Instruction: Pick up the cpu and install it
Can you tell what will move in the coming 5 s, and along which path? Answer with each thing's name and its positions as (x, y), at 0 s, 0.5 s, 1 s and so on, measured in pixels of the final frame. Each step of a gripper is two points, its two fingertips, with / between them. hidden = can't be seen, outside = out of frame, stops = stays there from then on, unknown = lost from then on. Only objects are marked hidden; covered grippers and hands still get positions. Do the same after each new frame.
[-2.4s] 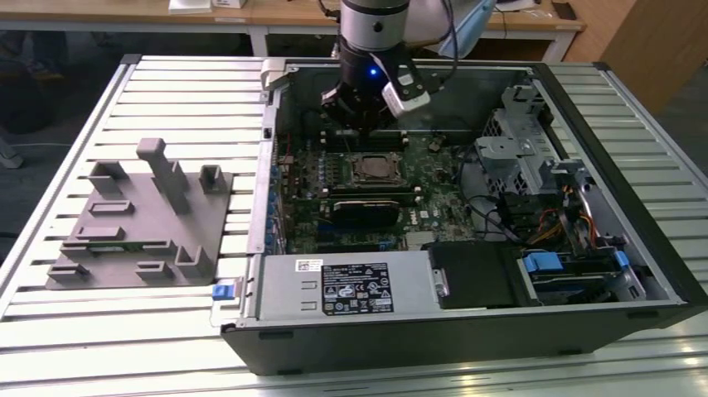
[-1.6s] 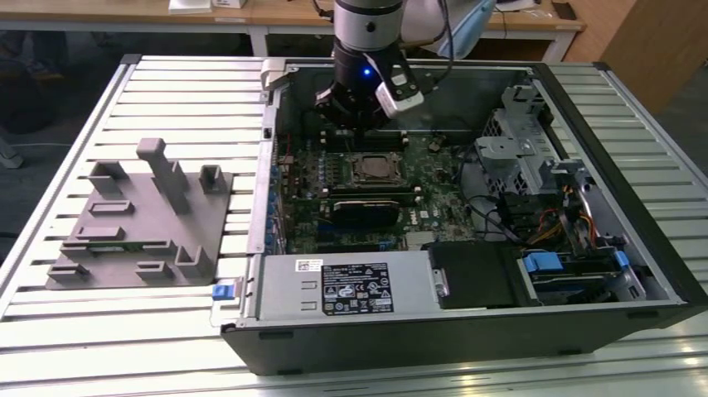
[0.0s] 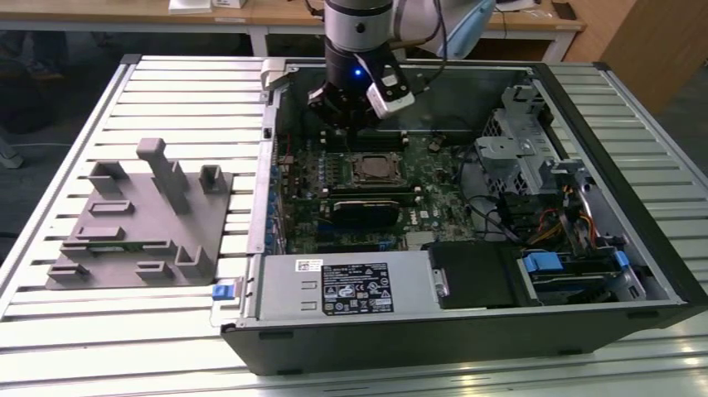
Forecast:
gripper: (351, 147)/(351, 147) (344, 147)/(343, 147) (338, 147)/(338, 147) (336, 144)/(335, 144) (335, 141)/(334, 141) (335, 138)/(334, 138) stops

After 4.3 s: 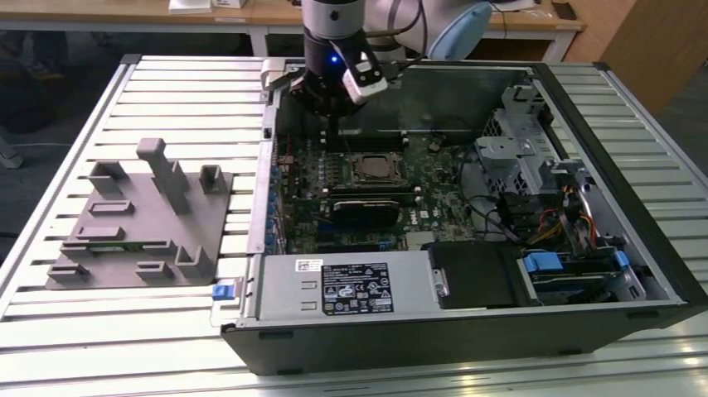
metal CPU socket lever: (345, 143) (346, 143) (347, 143) (350, 143) (358, 144) (365, 145) (371, 146) stops
gripper: (334, 134)/(333, 134) (335, 134)/(335, 134) (336, 134)/(336, 134) (338, 134)/(338, 134) (343, 134)/(343, 134) (349, 134)/(349, 134) (355, 134)/(354, 134) stops

